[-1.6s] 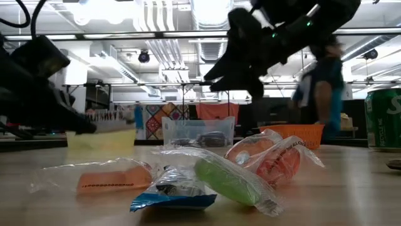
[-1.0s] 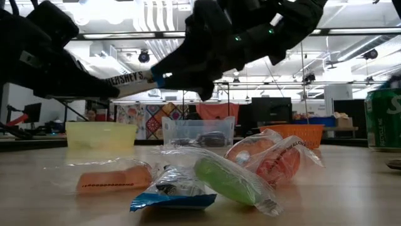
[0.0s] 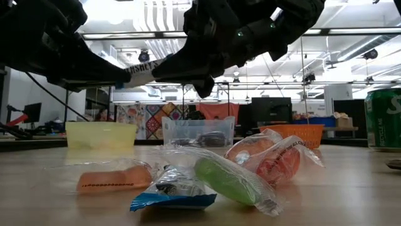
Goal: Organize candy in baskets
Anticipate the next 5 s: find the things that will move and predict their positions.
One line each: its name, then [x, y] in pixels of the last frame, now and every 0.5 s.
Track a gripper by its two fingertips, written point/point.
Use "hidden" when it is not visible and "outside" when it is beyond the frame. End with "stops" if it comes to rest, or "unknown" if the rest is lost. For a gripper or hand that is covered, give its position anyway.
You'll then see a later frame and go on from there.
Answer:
white Hershey's bar: [145, 72] [195, 90] [244, 107] [284, 122] hidden hidden hidden hidden hidden hidden hidden
white and blue candy bar: hidden hidden hidden hidden hidden hidden hidden hidden hidden [105, 61] [153, 56]
robot's left gripper: [130, 81]/[130, 79] [128, 91]/[127, 88] [134, 78]/[133, 75] [135, 74]/[133, 68] [66, 98]/[48, 90] outside outside outside outside [113, 60]/[113, 60] [156, 56]/[156, 56]
robot's right gripper: [155, 76]/[155, 77] [238, 96]/[238, 96] [285, 101]/[286, 101] [281, 111]/[285, 110] [275, 106]/[279, 106] [270, 103]/[274, 103] [266, 102]/[270, 102] [266, 102]/[270, 102] [265, 101]/[269, 101] [223, 61]/[225, 66] [195, 44]/[197, 51]

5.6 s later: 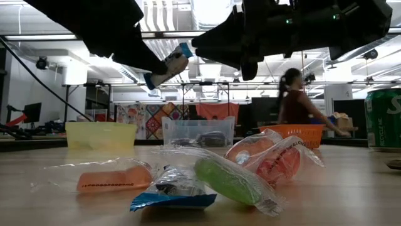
white and blue candy bar: [169, 67] [174, 65] [174, 63] [174, 67] [210, 80] [270, 103] [284, 117] [283, 119] hidden hidden hidden
robot's left gripper: [163, 70]/[163, 70] [169, 68]/[169, 68] [171, 65]/[172, 65] [171, 67]/[172, 67] [164, 72]/[169, 74] [163, 71]/[169, 73] [164, 73]/[169, 75] [163, 83]/[165, 84] [163, 84]/[165, 85] [164, 83]/[166, 83] [165, 82]/[167, 82]
robot's right gripper: [192, 46]/[195, 53] [187, 48]/[190, 55] [178, 46]/[181, 53] [181, 52]/[181, 53] [198, 66]/[198, 66] [287, 96]/[287, 96] [280, 102]/[289, 100] [270, 102]/[276, 105] [275, 58]/[268, 69] [290, 108]/[270, 117] [275, 140]/[261, 144]

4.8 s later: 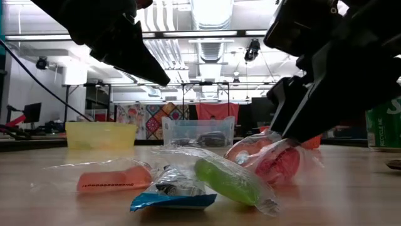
red candy in clear wrapper: [279, 164] [275, 164] [274, 164] [274, 164] [274, 164] [263, 163] [259, 163] stops
orange ring candy in clear wrapper: [251, 152] [228, 154] [213, 157] [210, 158] stops
robot's left gripper: [164, 83]/[167, 83] [165, 81]/[168, 81] [165, 83]/[166, 82] [164, 71]/[162, 66] [160, 72]/[159, 66] [163, 70]/[164, 63] [164, 69]/[165, 62] [167, 65]/[168, 56] [167, 63]/[168, 55] [168, 63]/[169, 54] [167, 66]/[168, 61]
robot's right gripper: [286, 143]/[268, 147] [265, 141]/[263, 141] [246, 103]/[246, 103] [235, 75]/[235, 75] [303, 119]/[278, 122] [310, 162]/[274, 158] [270, 127]/[253, 125] [269, 142]/[254, 138] [266, 156]/[254, 151] [247, 154]/[242, 151] [199, 118]/[199, 118]

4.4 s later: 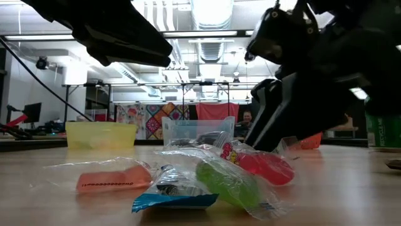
robot's left gripper: [168, 62]/[169, 53] [168, 64]/[168, 57] [169, 69]/[170, 66] [179, 77]/[177, 74] [180, 82]/[179, 79] [179, 85]/[177, 81] [202, 105]/[203, 104] [209, 125]/[208, 127] [207, 139]/[207, 142] [207, 146]/[207, 147] [208, 145]/[208, 145]
robot's right gripper: [253, 155]/[246, 151] [211, 131]/[211, 131] [194, 111]/[194, 110] [212, 76]/[212, 76] [252, 68]/[252, 68] stops

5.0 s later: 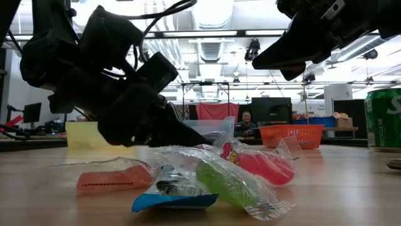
robot's left gripper: [208, 145]/[208, 145] [209, 140]/[209, 140] [217, 130]/[217, 130] [219, 127]/[219, 127] [209, 147]/[209, 147] [209, 131]/[209, 131] [206, 149]/[206, 149] [193, 153]/[193, 153] [201, 131]/[201, 131] [201, 150]/[199, 157] [200, 156]/[200, 157]
robot's right gripper: [254, 65]/[253, 66] [255, 68]/[255, 69] [237, 85]/[237, 85] [238, 125]/[238, 125] [233, 136]/[233, 136] [232, 116]/[232, 116] [231, 158]/[231, 158] [244, 142]/[244, 142] [245, 133]/[245, 133] [250, 125]/[250, 125] [245, 74]/[245, 74]

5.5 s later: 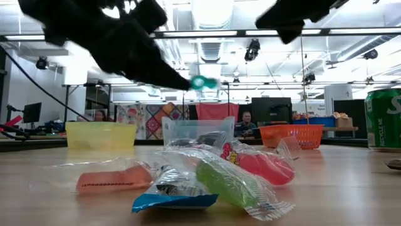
white and blue candy bar: hidden hidden hidden hidden hidden hidden hidden hidden hidden [5, 107] [64, 57]
small teal wrapped candy: [203, 83] [136, 89] [103, 111] hidden hidden hidden hidden hidden hidden hidden hidden
robot's left gripper: [190, 89]/[190, 89] [123, 85]/[123, 85] [92, 112]/[93, 113] [95, 113]/[98, 114] [103, 88]/[105, 84] outside outside outside outside outside [82, 17]/[81, 17]
robot's right gripper: [257, 27]/[257, 27] [268, 58]/[268, 58] [266, 68]/[266, 68] [266, 68]/[266, 68] [266, 68]/[266, 68] [264, 66]/[264, 66] [265, 63]/[265, 63] [266, 63]/[266, 63] [267, 62]/[267, 62] [271, 59]/[271, 59] [269, 58]/[269, 58]

